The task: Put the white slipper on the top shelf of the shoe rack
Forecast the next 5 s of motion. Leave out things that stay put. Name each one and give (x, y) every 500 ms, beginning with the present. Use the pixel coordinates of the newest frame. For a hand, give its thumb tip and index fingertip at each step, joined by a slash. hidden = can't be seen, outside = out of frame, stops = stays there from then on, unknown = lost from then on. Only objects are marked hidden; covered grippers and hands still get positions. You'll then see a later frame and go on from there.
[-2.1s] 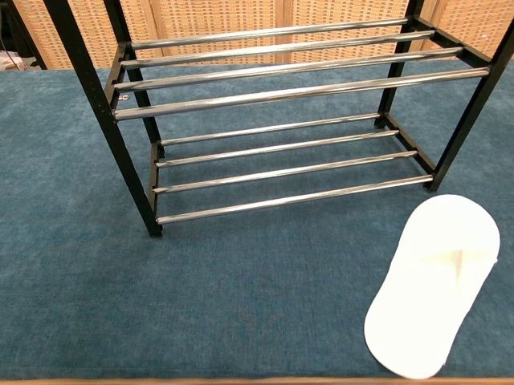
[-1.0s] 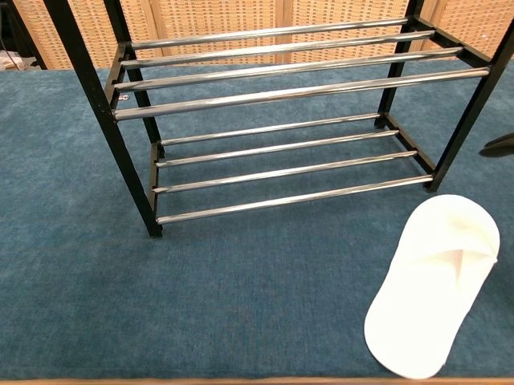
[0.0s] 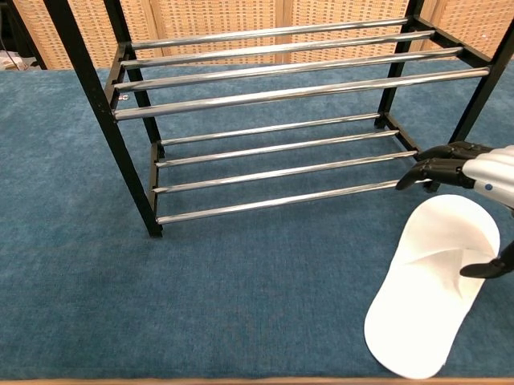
white slipper: (432, 285) (432, 285) (438, 289) (488, 285) (498, 285) (496, 286) (496, 285) (512, 259) (512, 237) (512, 192) (512, 120)
black and white robot hand: (460, 272)/(396, 188) (450, 269)/(391, 193) (481, 263)/(418, 191) (509, 271)/(448, 198) (512, 276)/(450, 227) (503, 276)/(465, 242) (500, 265)/(489, 245) (512, 227)/(512, 208) (512, 197)/(512, 175) (512, 136)/(512, 112) (512, 52)/(512, 30)

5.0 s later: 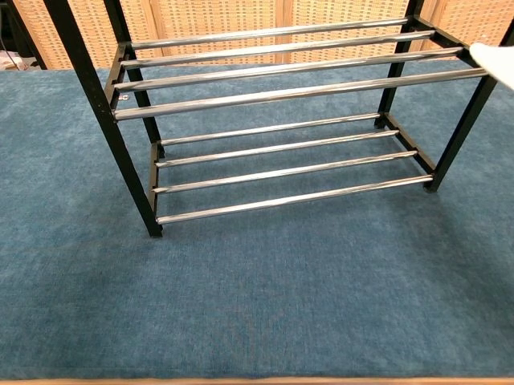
white slipper: (512, 120) (512, 100) (493, 105) (449, 119) (427, 128) (420, 117) (412, 99) (404, 91) (390, 82) (375, 77) (364, 71)
black and white robot hand: (512, 52)/(512, 30) (512, 35)/(512, 15) (500, 48)/(494, 29) (460, 60)/(449, 41) (421, 63)/(416, 44) (398, 59)/(394, 42) (393, 51)/(382, 34) (387, 45)/(371, 26) (371, 35)/(352, 19) (355, 33)/(341, 17) (347, 27)/(339, 9)

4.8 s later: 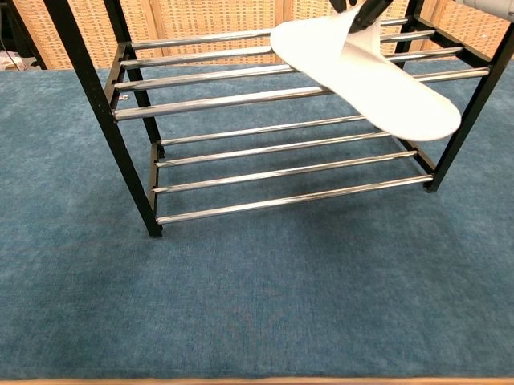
white slipper: (365, 75) (361, 65) (352, 56) (344, 51) stops
black and white robot hand: (348, 30)/(341, 12) (345, 22)/(337, 4) (336, 14)/(328, 0) (327, 11)/(319, 0) (325, 16)/(311, 0) (325, 28)/(300, 0) (328, 26)/(301, 0) (349, 14)/(320, 0) (386, 17)/(355, 0) (420, 35)/(396, 0) (452, 46)/(426, 8)

